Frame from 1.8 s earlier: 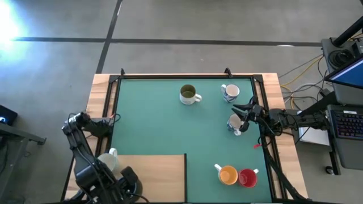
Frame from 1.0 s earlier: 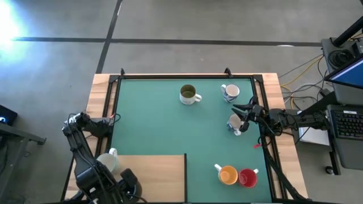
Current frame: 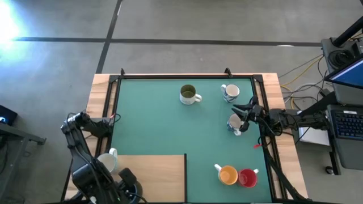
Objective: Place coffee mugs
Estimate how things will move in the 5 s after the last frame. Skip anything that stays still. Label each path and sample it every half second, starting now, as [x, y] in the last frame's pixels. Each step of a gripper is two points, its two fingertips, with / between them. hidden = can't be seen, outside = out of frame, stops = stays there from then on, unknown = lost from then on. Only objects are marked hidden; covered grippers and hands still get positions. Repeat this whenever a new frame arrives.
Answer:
white mug with green interior: [189, 95] [189, 95] [189, 95] [189, 95] [189, 95] [189, 95] [189, 95] [189, 95] [190, 96] [190, 99] [184, 107]
robot's left gripper: [117, 202]/[116, 203] [116, 198]/[114, 199] [130, 181]/[129, 182] [160, 144]/[159, 145] [186, 105]/[186, 106] [191, 98]/[191, 99] [192, 94]/[194, 96] [192, 96]/[195, 99] [195, 100]/[195, 100] [196, 102]/[196, 102] [189, 107]/[189, 107]

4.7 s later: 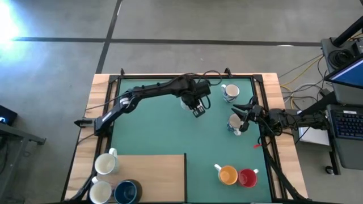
white mug with green interior: [190, 100] [180, 111] [169, 122] [155, 142] [153, 149] [144, 158] [138, 164] [135, 166] [134, 167] stops
robot's left gripper: [194, 105]/[194, 105] [183, 111]/[183, 111] [173, 126]/[173, 126] [160, 146]/[161, 146] [157, 153]/[157, 154] [148, 164]/[148, 165] [141, 169]/[142, 170] [139, 170]/[139, 170] [137, 170]/[139, 171] [136, 171]/[138, 172] [133, 174]/[134, 176]

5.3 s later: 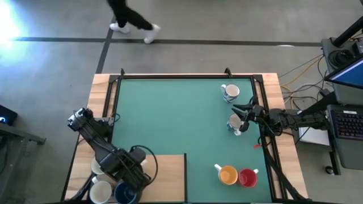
robot's left gripper: [134, 173]/[134, 174] [138, 171]/[139, 172] [139, 168]/[140, 168] [139, 168]/[140, 168] [136, 167]/[140, 168] [136, 162]/[140, 163] [140, 159]/[144, 161] [149, 152]/[153, 154] [155, 143]/[157, 146] [151, 133]/[152, 137] [150, 94]/[152, 98]

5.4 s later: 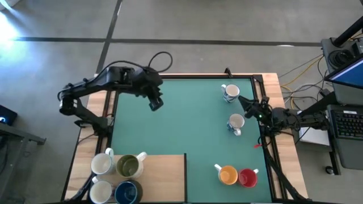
small blue floral mug: [235, 124] [235, 124] [235, 124] [235, 124] [235, 124] [235, 124] [235, 124] [233, 124] [227, 121] [213, 114] [199, 123]
robot's left gripper: [160, 90]/[162, 94] [174, 94]/[176, 97] [172, 100]/[174, 102] [162, 104]/[163, 107] [157, 105]/[158, 108] [155, 105]/[156, 109] [155, 106]/[156, 109] [155, 107]/[156, 110] [155, 107]/[155, 110] [151, 107]/[152, 110] [149, 108]/[149, 111]
robot's right gripper: [238, 97]/[239, 96] [235, 97]/[236, 96] [242, 96]/[244, 96] [239, 108]/[240, 108] [237, 115]/[239, 115] [242, 118]/[244, 118] [240, 117]/[243, 117] [237, 118]/[239, 117] [233, 117]/[233, 117] [220, 106]/[220, 106] [206, 112]/[206, 112]

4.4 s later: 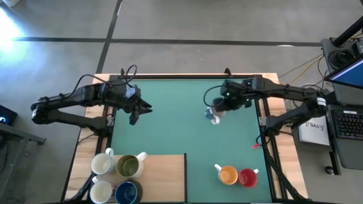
small blue floral mug: [216, 112] [201, 121] [187, 132] [176, 151] [171, 163] [172, 165] [173, 151] [175, 136] [174, 128] [172, 129] [170, 130]
robot's left gripper: [152, 107]/[152, 110] [149, 108]/[149, 111] [147, 109]/[148, 112] [141, 111]/[142, 113] [135, 110]/[135, 113] [134, 109]/[134, 113] [137, 109]/[137, 113] stops
robot's right gripper: [223, 107]/[223, 107] [208, 110]/[208, 110] [198, 124]/[198, 124] [183, 142]/[183, 142] [181, 157]/[181, 157] [183, 160]/[183, 160] [183, 140]/[183, 140] [183, 117]/[183, 117] [181, 124]/[181, 124] [175, 126]/[176, 126] [172, 126]/[175, 124]

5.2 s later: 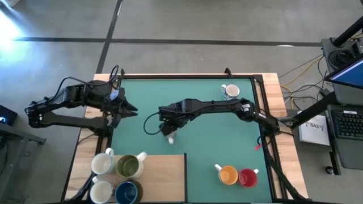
small white mug with blue streaks: [230, 93] [230, 93] [230, 93] [230, 93] [229, 93] [216, 97] [200, 102] [187, 106] [185, 109] [183, 111] [183, 111]
robot's left gripper: [138, 111]/[138, 114] [137, 111]/[137, 115] [140, 105]/[140, 108] [153, 100]/[153, 103] [157, 100]/[158, 103] [156, 99]/[157, 103] [153, 102]/[154, 105] [149, 101]/[150, 104] [146, 102]/[147, 105] stops
robot's right gripper: [173, 125]/[175, 123] [193, 111]/[196, 109] [219, 97]/[222, 95] [225, 93]/[227, 92] [225, 92]/[225, 92] [206, 93]/[206, 93] [190, 100]/[190, 100] [179, 110]/[180, 109] [178, 114]/[178, 114] stops

